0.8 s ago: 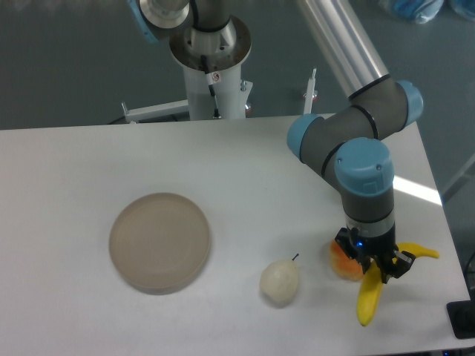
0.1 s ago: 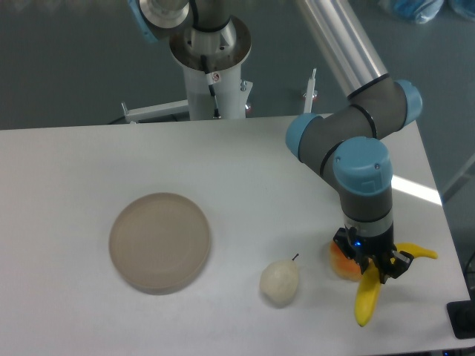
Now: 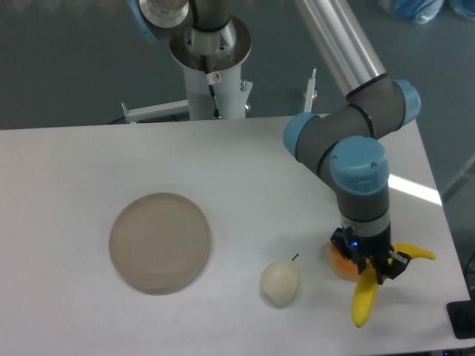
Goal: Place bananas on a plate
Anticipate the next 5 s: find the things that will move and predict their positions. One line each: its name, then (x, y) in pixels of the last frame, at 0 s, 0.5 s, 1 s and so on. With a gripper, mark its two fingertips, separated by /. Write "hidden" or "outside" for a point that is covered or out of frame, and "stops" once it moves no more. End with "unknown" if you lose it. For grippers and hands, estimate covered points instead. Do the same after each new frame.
yellow banana: (376, 276) (353, 266) (294, 216) (247, 220) (201, 223) (170, 225) (162, 225) (160, 225) (160, 227) stops
gripper: (382, 280)/(369, 274) (358, 275)/(345, 270) (299, 220)/(286, 217) (223, 212)/(211, 210) (186, 230)/(174, 228) (170, 231)/(159, 228) (161, 229)/(150, 227) (162, 231)/(151, 228) (161, 233)/(149, 230) (162, 234)/(150, 231) (171, 235)/(149, 229)

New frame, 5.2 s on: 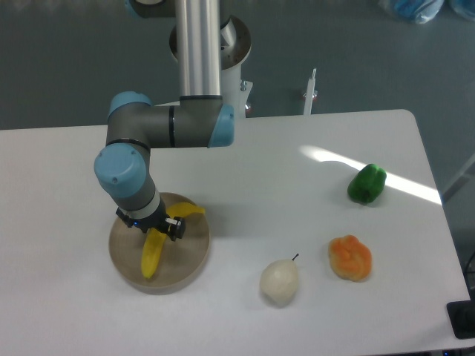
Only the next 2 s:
gripper: (174, 236)/(147, 228) (194, 237)/(156, 229) (255, 229)/(214, 222) (323, 222)/(282, 208) (341, 223)/(302, 203)

